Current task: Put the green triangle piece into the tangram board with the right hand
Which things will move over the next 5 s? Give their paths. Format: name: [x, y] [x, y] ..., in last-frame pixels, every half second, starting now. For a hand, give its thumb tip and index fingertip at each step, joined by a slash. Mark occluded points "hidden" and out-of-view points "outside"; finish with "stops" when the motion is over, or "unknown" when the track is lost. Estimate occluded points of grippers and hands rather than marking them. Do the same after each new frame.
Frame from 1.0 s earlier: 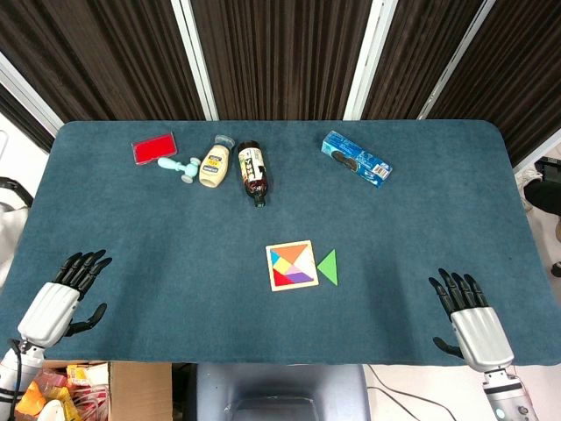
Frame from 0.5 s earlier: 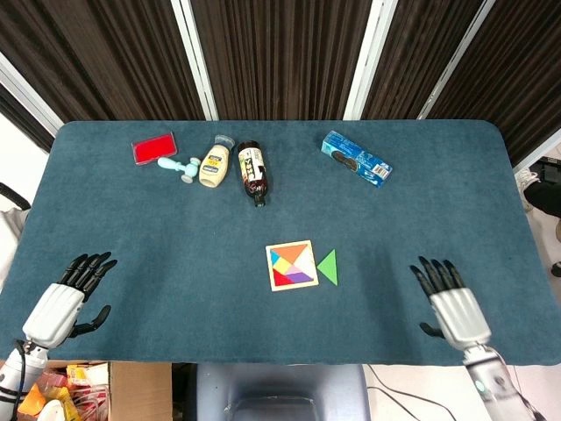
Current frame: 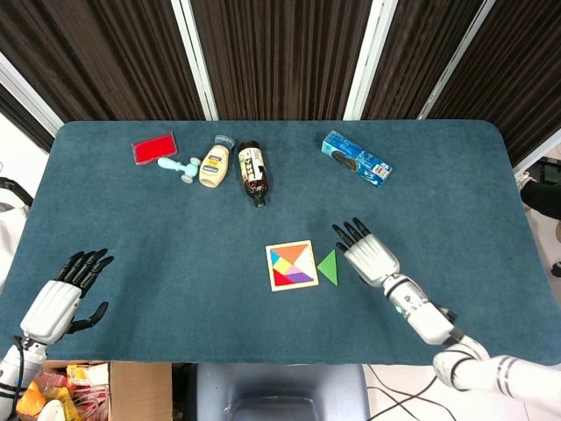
green triangle piece: [329, 268] [329, 268] [329, 268] [329, 273] [330, 269] [310, 256] hidden hidden hidden hidden hidden
right robot hand: [338, 246]/[334, 226] [324, 251]/[316, 231] [320, 254]/[311, 233] [320, 256]/[309, 235] [322, 253]/[311, 230] [302, 239]/[288, 213] [292, 246]/[276, 220] [290, 250]/[274, 226] [290, 252]/[274, 230] stops

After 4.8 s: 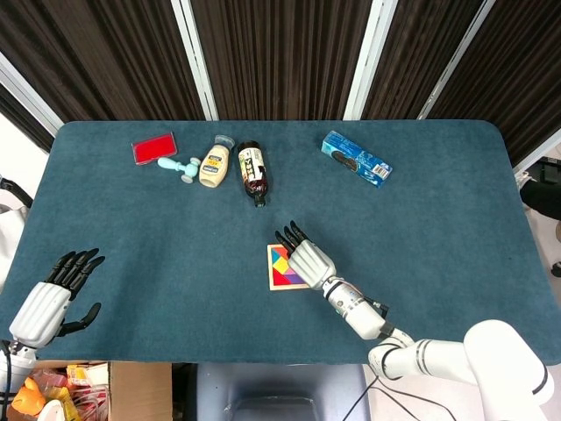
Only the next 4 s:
right robot hand: [291, 254]/[276, 232] [291, 254]/[277, 232] [292, 255]/[278, 232] [292, 255]/[280, 232] [297, 255]/[286, 231] [300, 257]/[289, 234] [301, 261]/[289, 238] [302, 261]/[291, 237] [305, 267]/[295, 246]

